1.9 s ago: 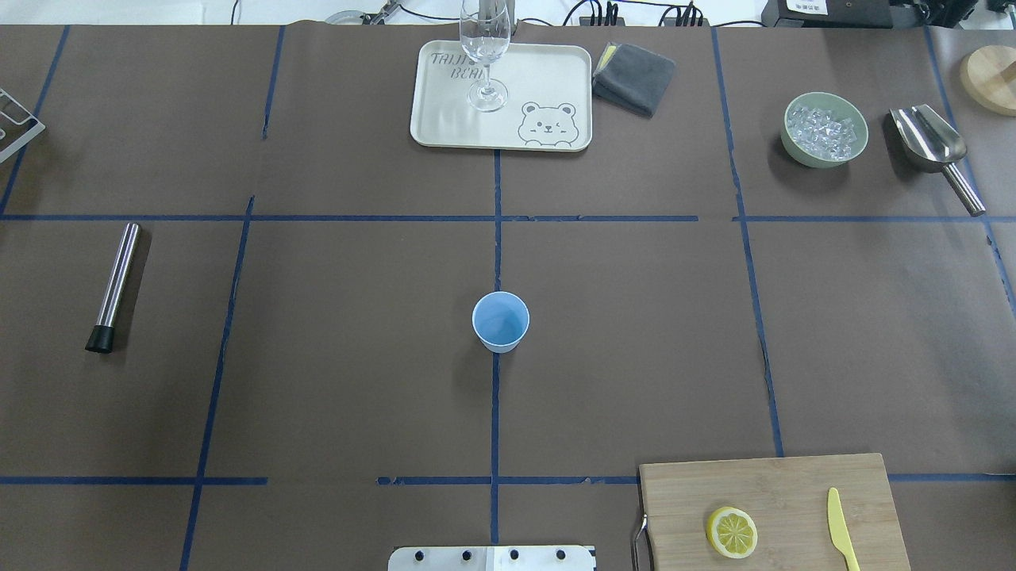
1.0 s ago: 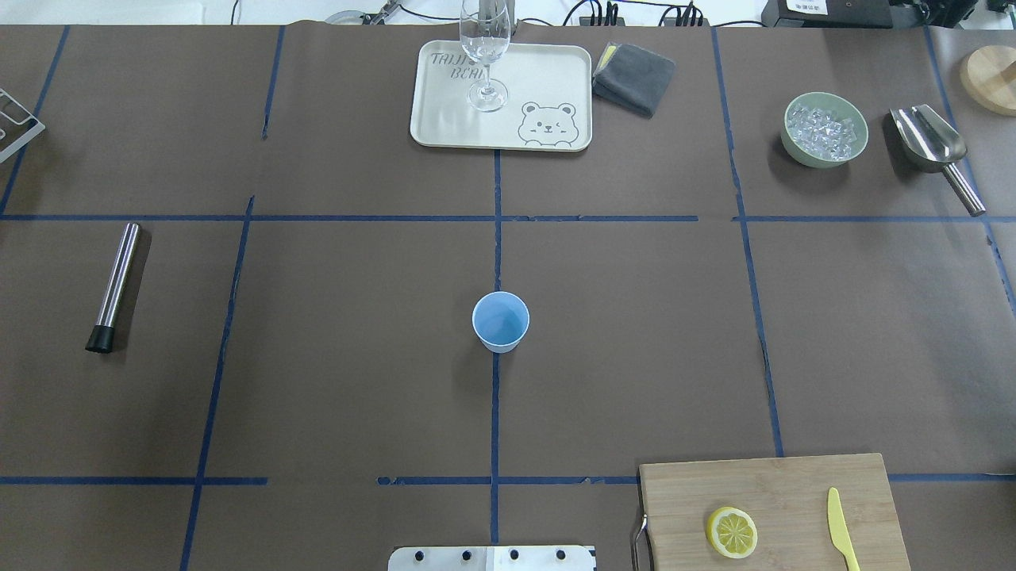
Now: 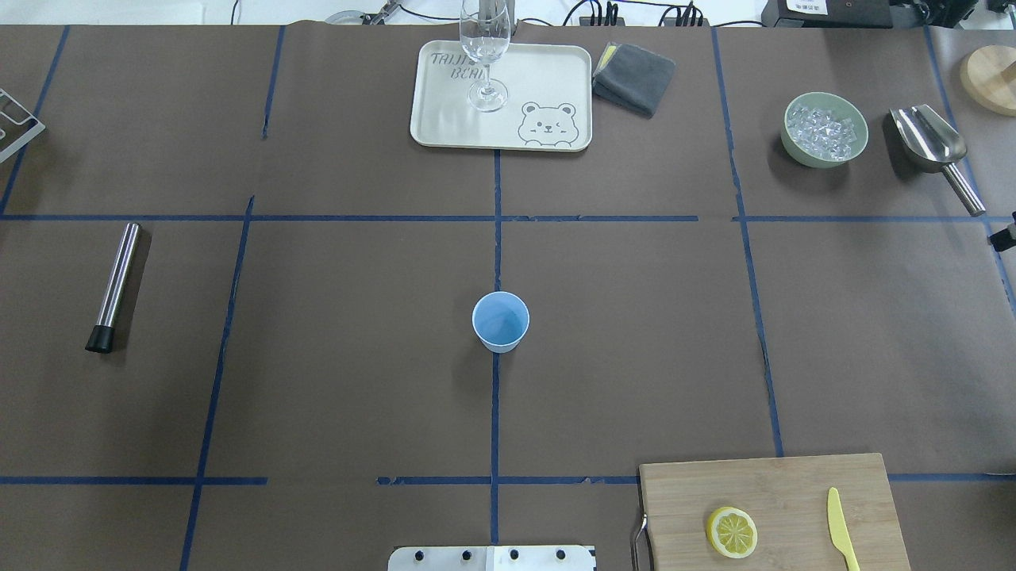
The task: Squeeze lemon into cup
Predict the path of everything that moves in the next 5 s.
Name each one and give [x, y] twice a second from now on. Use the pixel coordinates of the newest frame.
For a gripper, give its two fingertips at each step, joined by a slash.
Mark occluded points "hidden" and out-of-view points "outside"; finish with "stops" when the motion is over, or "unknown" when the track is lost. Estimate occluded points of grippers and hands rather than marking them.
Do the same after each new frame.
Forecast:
robot's right gripper: [995, 249]/outside [929, 299]/[979, 298] [801, 378]/[857, 378] [735, 468]/[797, 466] [726, 513]/[789, 506] [717, 527]/[780, 517] [695, 534]/[759, 523] [700, 533]/[764, 522] [704, 535]/[765, 525] [708, 538]/[763, 529] [715, 538]/[758, 531]

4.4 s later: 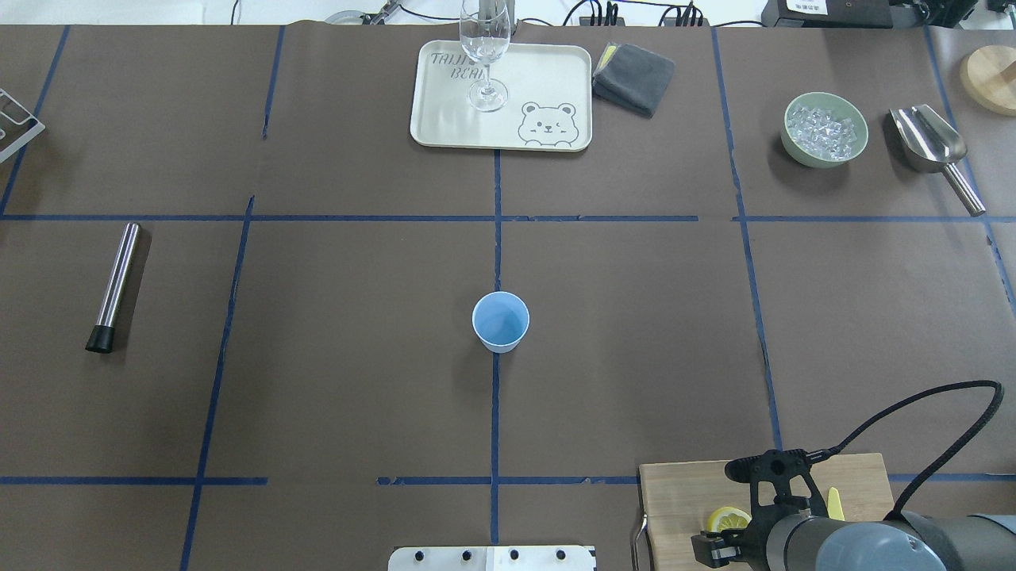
lemon slice: [733, 533] [739, 533] [744, 533] [749, 533] [729, 501] [661, 416] [566, 346] [526, 324] [511, 326] [500, 327] [500, 327]
lemon slice: [732, 531] [742, 531] [752, 531] [762, 531] [765, 531] [765, 531] hidden hidden hidden [765, 531] [765, 531]
robot's right gripper: [707, 538]/[764, 528] [715, 538]/[758, 531] [721, 540]/[759, 534] [734, 539]/[758, 535] [708, 511]/[733, 508] [637, 415]/[663, 416] [538, 332]/[568, 336] [493, 315]/[523, 320] [483, 309]/[518, 315] [476, 309]/[534, 319] [528, 288]/[591, 302]

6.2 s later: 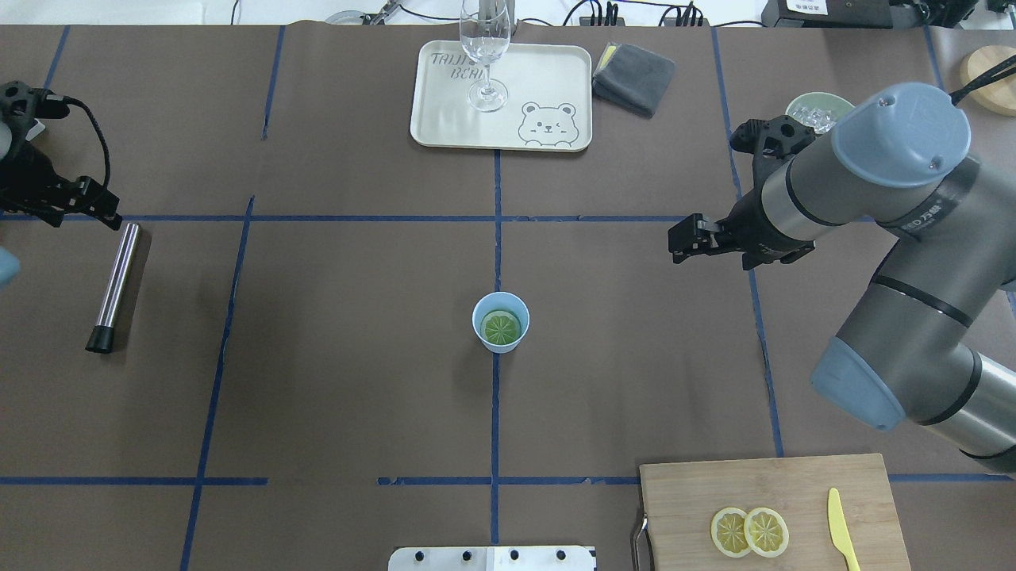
steel muddler with black tip: [114, 289] [114, 289] [114, 289] [114, 288] [112, 285] [132, 256] [247, 219] [407, 219] [487, 239] [510, 259] [517, 273]
robot's left gripper: [64, 223]/[119, 227] [95, 246]/[148, 251] [102, 253]/[150, 259] [110, 257]/[141, 261] [118, 258]/[135, 260] [137, 227]/[154, 230] [261, 179]/[277, 186] [421, 176]/[435, 190] [498, 206]/[514, 223] [519, 227]/[536, 243] [523, 242]/[539, 257]
robot's right gripper: [677, 258]/[741, 263] [675, 258]/[739, 264] [674, 258]/[737, 264] [674, 258]/[737, 264] [675, 259]/[739, 265] [679, 259]/[744, 265] [697, 250]/[761, 257] [718, 235]/[781, 238] [769, 218]/[833, 220] [809, 213]/[874, 216] [813, 211]/[878, 216]

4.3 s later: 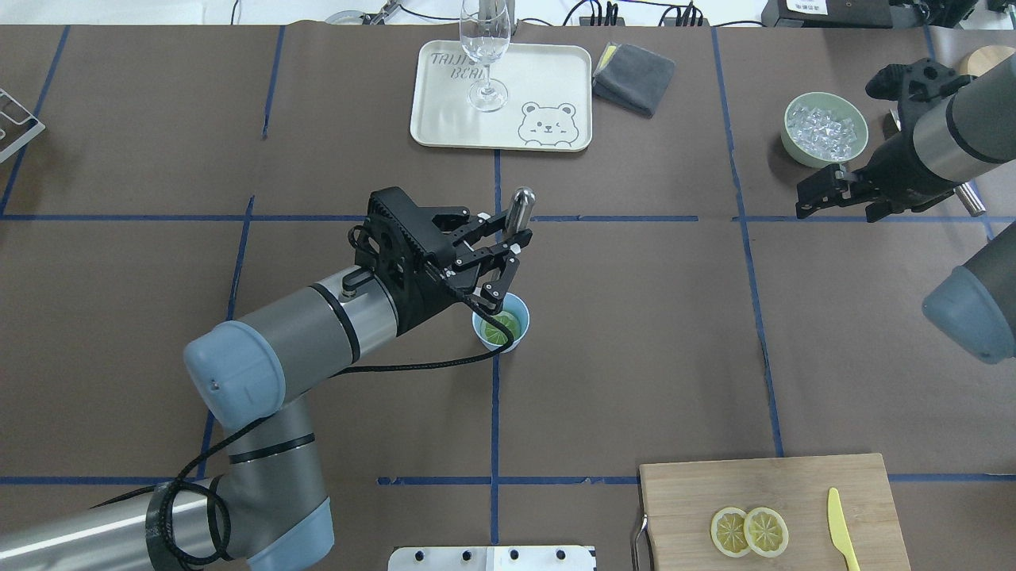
steel muddler with black tip: [506, 254] [515, 265] [518, 282] [524, 275] [531, 262] [533, 230] [485, 173] [338, 170] [230, 200] [173, 237] [125, 272]
robot's left gripper: [514, 219]/[529, 235] [521, 233]/[537, 248] [524, 253]/[539, 268] [523, 273]/[538, 287] [535, 264]/[550, 279] [545, 189]/[563, 206] [501, 141]/[520, 156] [349, 116]/[366, 126] [228, 174]/[246, 175] [174, 209]/[192, 210] [127, 242]/[145, 244]

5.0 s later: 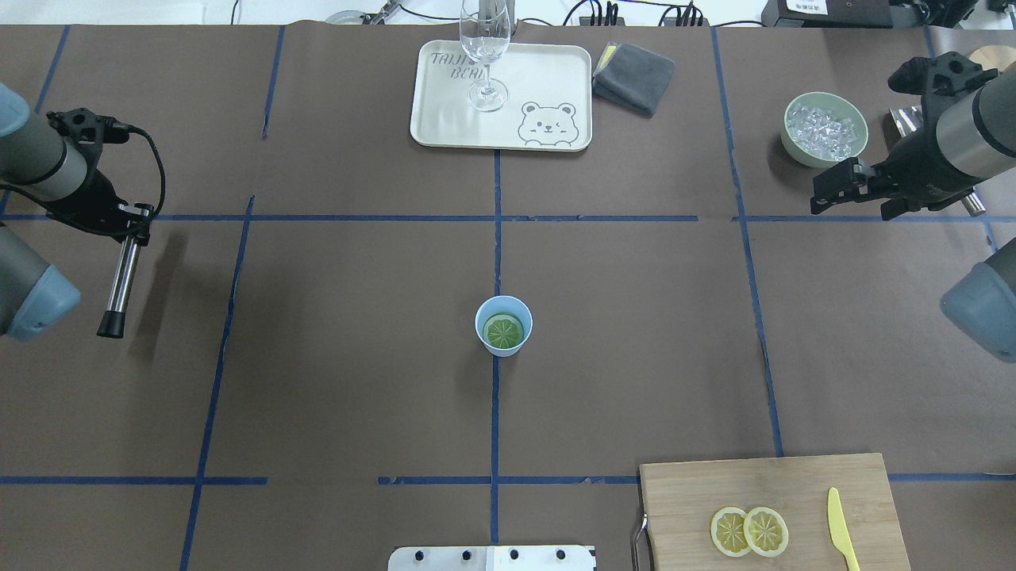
steel muddler with black tip: [125, 271] [117, 282] [114, 289] [120, 298] [122, 303] stops
robot's left gripper: [130, 239]/[148, 241] [116, 253]/[135, 253] [114, 258]/[133, 259] [123, 269]/[141, 270] [124, 272]/[142, 273] [126, 276]/[144, 277] [120, 277]/[148, 279] [116, 267]/[163, 271] [88, 222]/[146, 227] outside/[23, 193] outside
robot's right gripper: [814, 209]/[880, 214] [815, 208]/[880, 214] [818, 211]/[884, 217] [818, 212]/[884, 218] [818, 212]/[884, 218] [818, 213]/[884, 218] [818, 212]/[884, 218] [818, 212]/[884, 218] [839, 209]/[905, 214] [896, 198]/[960, 203] [981, 187]/outside

